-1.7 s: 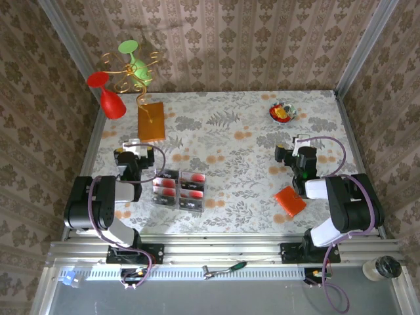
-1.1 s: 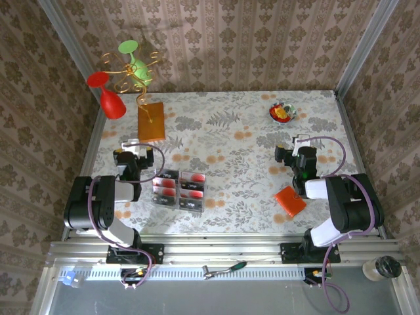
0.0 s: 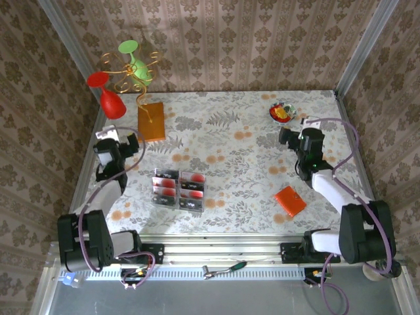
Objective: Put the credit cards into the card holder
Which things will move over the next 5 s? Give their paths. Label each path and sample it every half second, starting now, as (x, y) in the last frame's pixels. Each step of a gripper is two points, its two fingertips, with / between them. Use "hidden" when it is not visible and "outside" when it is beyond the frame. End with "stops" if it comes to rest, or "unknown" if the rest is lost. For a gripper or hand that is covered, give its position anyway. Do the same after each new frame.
clear card stand with cards: (178, 190) (178, 190) (178, 190) (178, 190) (179, 189) (182, 182) (198, 166) (214, 154) (221, 151) (226, 148) (226, 148)
robot's left gripper: (105, 142)/(129, 135) (119, 160)/(137, 146) (138, 172)/(155, 160) (147, 172)/(164, 161) (150, 172)/(168, 162) (157, 169)/(175, 160) (172, 152)/(191, 145) (198, 136)/(217, 130) (201, 134)/(219, 128) (183, 123)/(202, 116) (188, 152)/(209, 149)
robot's right gripper: (287, 128)/(311, 132) (228, 169)/(249, 163) (207, 218)/(226, 204) (204, 214)/(223, 200) (203, 209)/(223, 197) (209, 200)/(229, 191) (223, 181)/(245, 176) (239, 169)/(261, 167) (245, 167)/(267, 166) (268, 166)/(291, 173) (297, 194)/(305, 201)

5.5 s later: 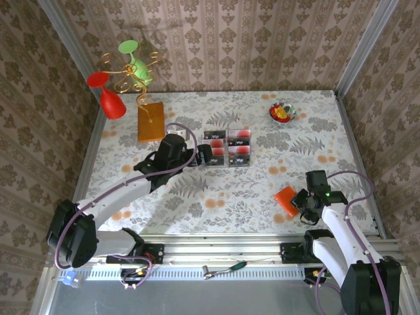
orange card holder wallet: (290, 201) (290, 201) (284, 198) (267, 187) (236, 160) (220, 144) (220, 141) (219, 147) (218, 153) (215, 163) (214, 165)
robot's left gripper: (187, 152)/(208, 149) (189, 153)/(210, 150) (189, 153)/(210, 150) (187, 157)/(207, 153) (194, 156)/(209, 148) (199, 146)/(209, 137) (204, 143)/(211, 135) (206, 139)/(209, 134) (209, 138)/(210, 138) (206, 152)/(207, 151) (208, 153)/(209, 153)
robot's right gripper: (294, 202)/(302, 210) (295, 203)/(302, 210) (296, 205)/(297, 206) (281, 189)/(281, 189) (243, 161)/(243, 161) (227, 143)/(228, 143) (226, 140)/(226, 140) (227, 141)/(227, 141) (232, 151)/(241, 159) (230, 157)/(244, 157) (215, 164)/(227, 162)

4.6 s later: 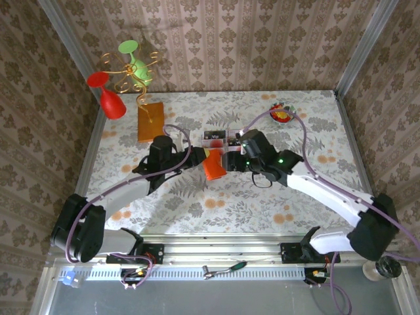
orange card holder wallet: (214, 165) (214, 165) (215, 164) (213, 157) (215, 152) (216, 149) (217, 145) (217, 141) (218, 137) (220, 135) (221, 135)
robot's left gripper: (207, 152)/(208, 152) (209, 153)/(209, 152) (209, 152)/(210, 151) (207, 145)/(207, 145) (209, 140)/(209, 140) (210, 137)/(210, 136) (210, 133)/(210, 133) (209, 129)/(209, 128) (210, 126)/(210, 126) (211, 124)/(211, 124) (211, 123)/(211, 123)
robot's right gripper: (225, 160)/(239, 159) (216, 164)/(227, 161) (223, 162)/(223, 162) (244, 165)/(255, 166) (217, 151)/(233, 153) (224, 146)/(230, 148) (230, 146)/(235, 149) (228, 138)/(231, 141) (226, 137)/(227, 139) (227, 136)/(230, 140) (231, 134)/(233, 138)

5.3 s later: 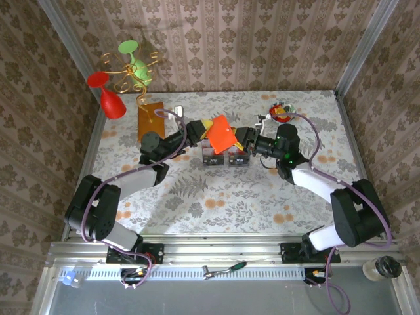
orange card holder wallet: (222, 135) (223, 135) (220, 145) (224, 160) (225, 173) (225, 181) (227, 187) (232, 191) (232, 196) stops
robot's left gripper: (212, 123)/(212, 122) (213, 122)/(213, 121) (211, 128)/(210, 125) (209, 140)/(210, 135) (215, 156)/(219, 152) (212, 169)/(220, 167) (203, 177)/(213, 176) (204, 181)/(215, 179) (205, 183)/(217, 183) (206, 185)/(219, 184) (204, 181)/(216, 180)
robot's right gripper: (229, 133)/(230, 138) (229, 133)/(229, 133) (232, 140)/(232, 140) (234, 154)/(234, 155) (236, 167)/(236, 168) (238, 173)/(238, 174) (242, 179)/(242, 180) (250, 185)/(250, 185) (248, 195)/(248, 195) stops

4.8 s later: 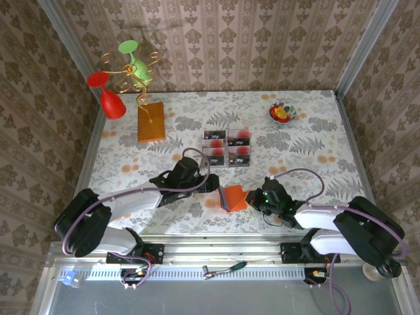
orange card holder wallet: (233, 198) (235, 196) (235, 197) (234, 197) (233, 197) (232, 195) (230, 191) (229, 188) (231, 181) stops
robot's left gripper: (204, 181)/(217, 181) (205, 181)/(218, 181) (221, 172)/(235, 174) (225, 179)/(240, 184) (215, 182)/(225, 186) (210, 191)/(210, 192) (211, 185)/(211, 185) (211, 183)/(212, 184) (219, 173)/(220, 173) stops
robot's right gripper: (247, 196)/(247, 197) (246, 196)/(247, 197) (246, 196)/(246, 196) (245, 196)/(246, 196) (247, 195)/(248, 196) (249, 195)/(250, 195) (244, 189)/(250, 194) (252, 178)/(257, 182) (242, 182)/(247, 184) (227, 178)/(239, 181) (229, 180)/(241, 181)

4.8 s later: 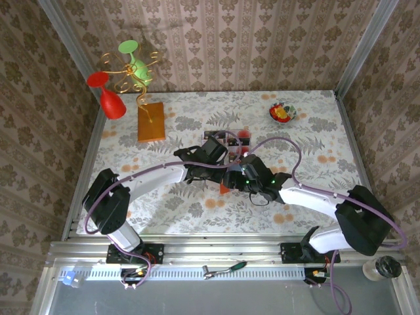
orange card holder wallet: (232, 178) (231, 179) (230, 181) (229, 183) (228, 183) (224, 183) (223, 184) (222, 188) (224, 188) stops
robot's left gripper: (219, 173)/(220, 173) (217, 176)/(217, 176) (214, 177)/(214, 177) (211, 176)/(212, 176) (209, 175)/(210, 175) (208, 175)/(209, 175) (199, 170)/(213, 172) (199, 180)/(209, 182) (198, 180)/(205, 182) stops
robot's right gripper: (225, 179)/(238, 181) (238, 180)/(241, 180) (241, 191)/(241, 191) (239, 186)/(245, 188) (228, 181)/(229, 181) (221, 184)/(221, 184) (220, 185)/(220, 185) (219, 189)/(220, 189) (225, 184)/(226, 184) (237, 185)/(237, 185) (224, 179)/(224, 179)

